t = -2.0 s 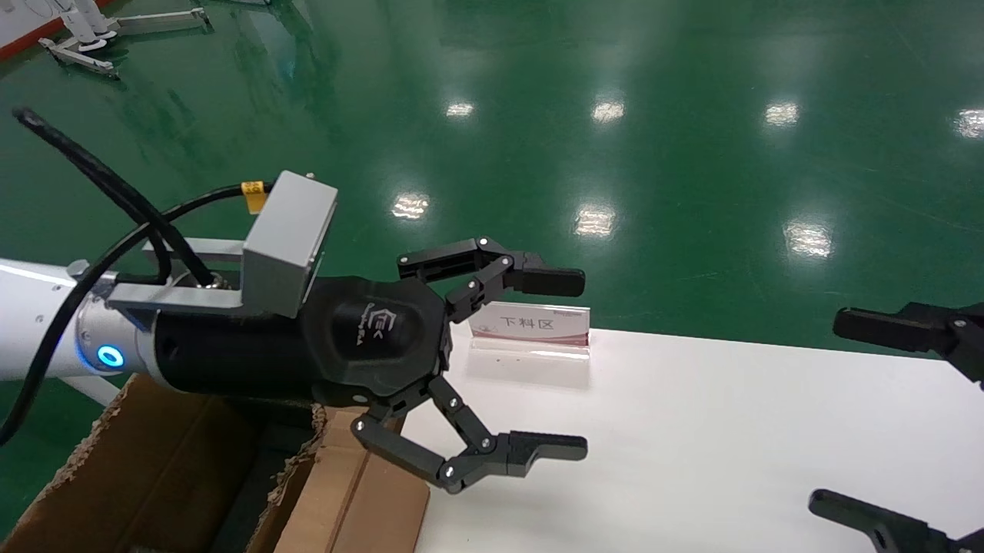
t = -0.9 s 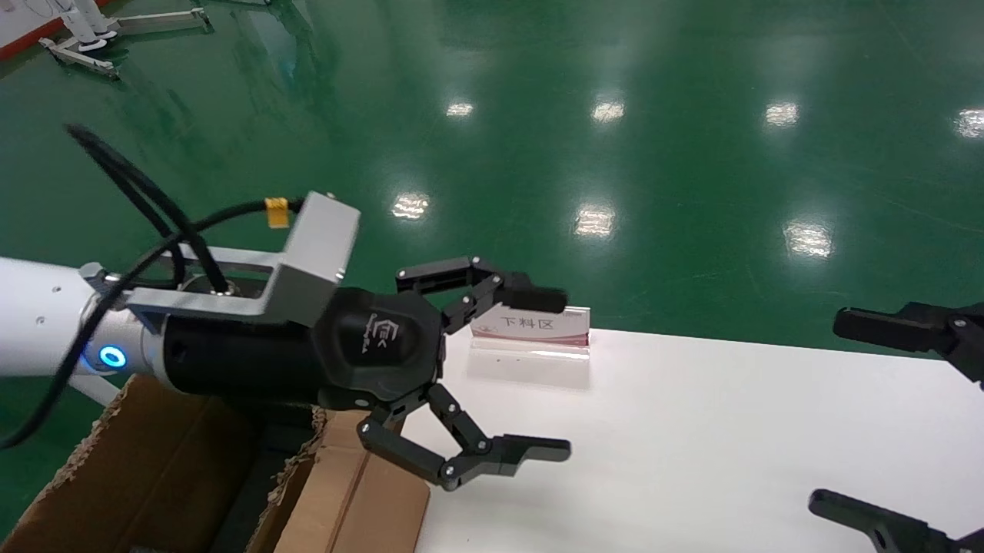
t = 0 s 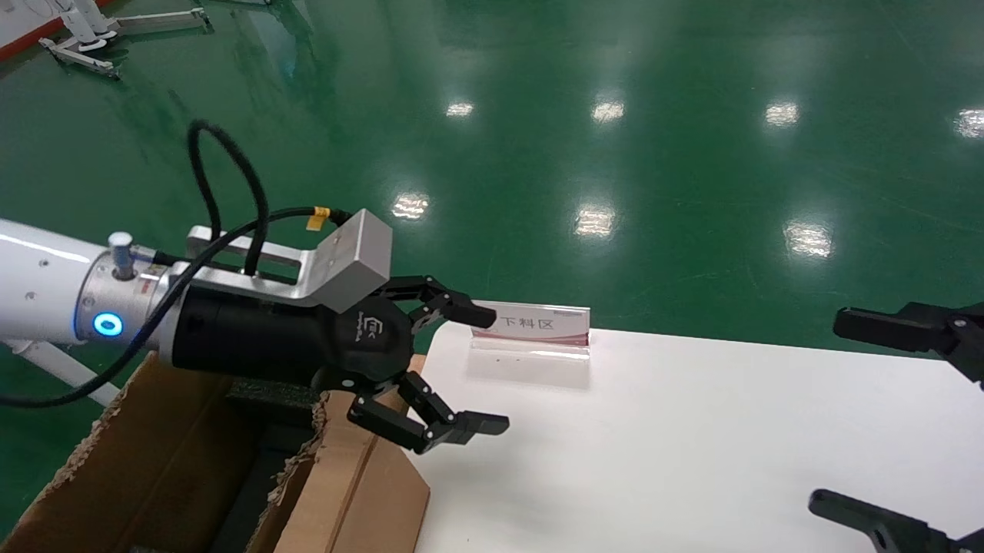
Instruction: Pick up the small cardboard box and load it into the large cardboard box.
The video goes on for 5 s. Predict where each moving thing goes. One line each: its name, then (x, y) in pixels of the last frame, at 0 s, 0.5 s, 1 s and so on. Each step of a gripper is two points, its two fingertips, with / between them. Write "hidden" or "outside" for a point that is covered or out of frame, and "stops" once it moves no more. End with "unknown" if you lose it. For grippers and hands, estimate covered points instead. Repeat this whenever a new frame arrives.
small cardboard box: (347, 518) (347, 518) (347, 518) (347, 518) (347, 518) (347, 518) (347, 518) (347, 518) (347, 518) (347, 518) (356, 485)
robot's left gripper: (500, 432)/(499, 341) (465, 424)/(454, 351) (416, 424)/(391, 361) (362, 451)/(323, 392) (354, 493)/(307, 439) (360, 526)/(311, 474) outside/(307, 500) outside/(311, 512) outside/(312, 514) outside/(314, 518) outside/(323, 529)
robot's right gripper: (940, 522)/(953, 354) (940, 522)/(953, 354) (940, 522)/(953, 354) (940, 522)/(953, 354) (940, 522)/(953, 354) (940, 522)/(953, 354) (940, 522)/(953, 354) (940, 522)/(953, 354) (940, 522)/(953, 353) (939, 521)/(953, 354) (922, 497)/(935, 364)

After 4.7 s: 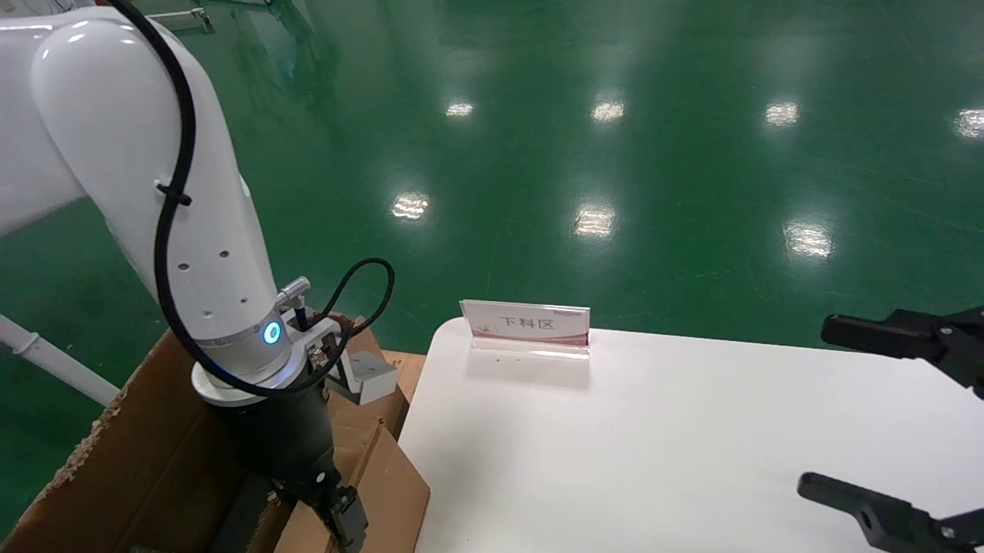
small cardboard box: (347, 518) (362, 464) (376, 410) (311, 346) (194, 275) (95, 380) (63, 453) (97, 463) (129, 476) (126, 480) (124, 469)
robot's left gripper: outside/(318, 522) outside/(328, 532) (361, 475)/(351, 464) (342, 295)/(331, 285) (215, 265)/(203, 252) (40, 435)/(25, 421) outside (70, 476)/(57, 468) (127, 483)/(115, 477) (126, 489)/(114, 483) (116, 481)/(104, 475)
robot's right gripper: (934, 514)/(948, 356) (914, 482)/(926, 371) (901, 444)/(907, 396) (900, 422)/(901, 414) (900, 422)/(901, 414) (900, 433)/(903, 404) (910, 474)/(921, 376) (931, 509)/(944, 358) (939, 521)/(953, 354) stops

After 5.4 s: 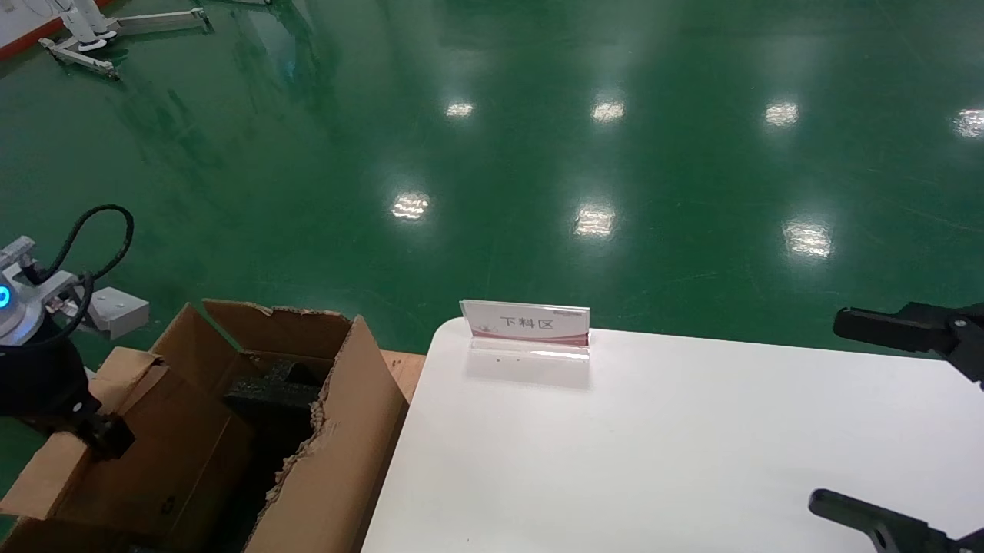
small cardboard box: (123, 456) (131, 449) (131, 458) (132, 469) (137, 479) (148, 485) (164, 489) (187, 497) (211, 506) stops
robot's left gripper: (119, 466)/(107, 460) (122, 462)/(110, 456) (120, 469)/(110, 463) (120, 480)/(111, 475) (128, 489)/(121, 485) (135, 495)/(128, 491) (141, 500)/(124, 490) (166, 486)/(129, 463) (236, 398)/(196, 362) (284, 331)/(249, 286) (320, 343)/(291, 294)

